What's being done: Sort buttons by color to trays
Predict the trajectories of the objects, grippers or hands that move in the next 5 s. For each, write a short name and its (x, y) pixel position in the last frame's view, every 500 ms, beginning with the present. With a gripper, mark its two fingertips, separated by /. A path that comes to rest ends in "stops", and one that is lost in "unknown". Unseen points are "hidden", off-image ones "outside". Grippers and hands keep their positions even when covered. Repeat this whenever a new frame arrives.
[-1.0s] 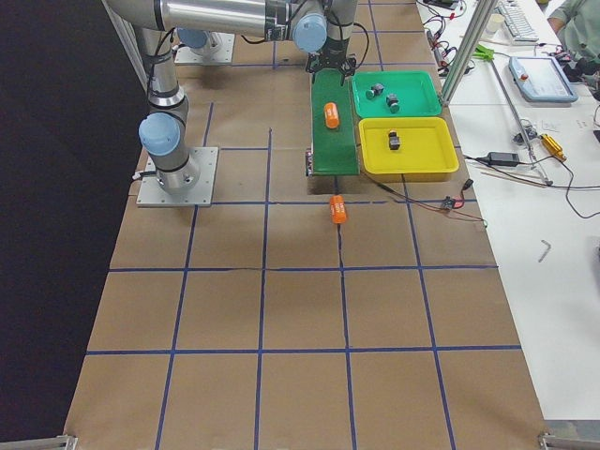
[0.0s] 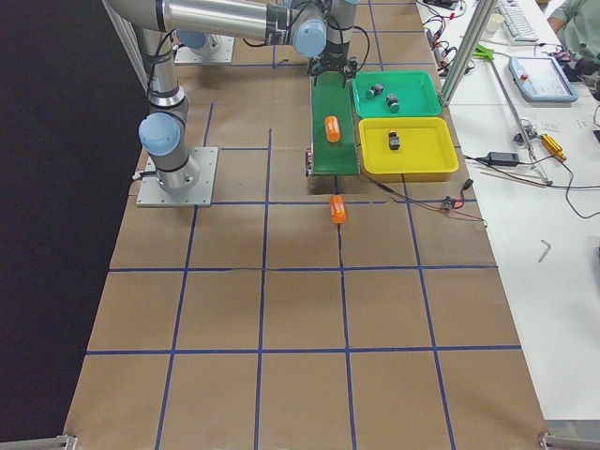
yellow push button: hidden hidden hidden (331, 89) (332, 99) (335, 109) (340, 119) (350, 118) (370, 113) (409, 117) (408, 126)
orange cylinder: (332, 128) (333, 141) (334, 153) (331, 168) (320, 190) (312, 196) stops
robot's right gripper: (315, 87)/(341, 89) (316, 91)/(342, 92) (320, 89)/(344, 89) (321, 84)/(344, 84) (319, 92)/(342, 92) (325, 103)/(347, 103) (335, 116)/(345, 116) (343, 118)/(354, 118) (368, 106)/(379, 105) (404, 112)/(415, 110) (407, 117)/(420, 116)

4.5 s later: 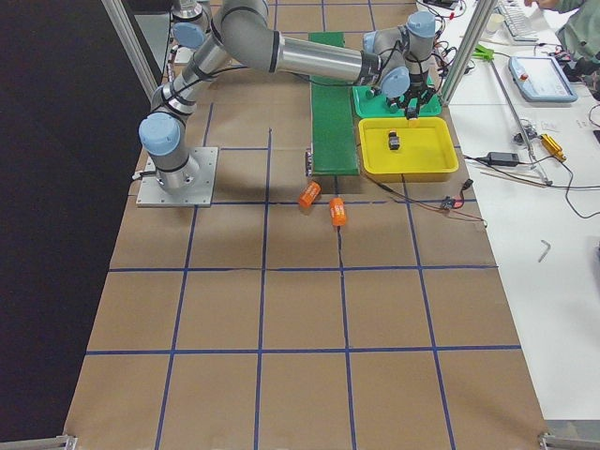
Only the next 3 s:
yellow push button: (412, 117) (407, 126) (402, 136) stops
robot's right gripper: (406, 113)/(416, 111) (406, 117)/(420, 115) (400, 106)/(426, 104) (375, 82)/(400, 92) (344, 62)/(357, 82) (328, 58)/(329, 77) (338, 59)/(338, 78)

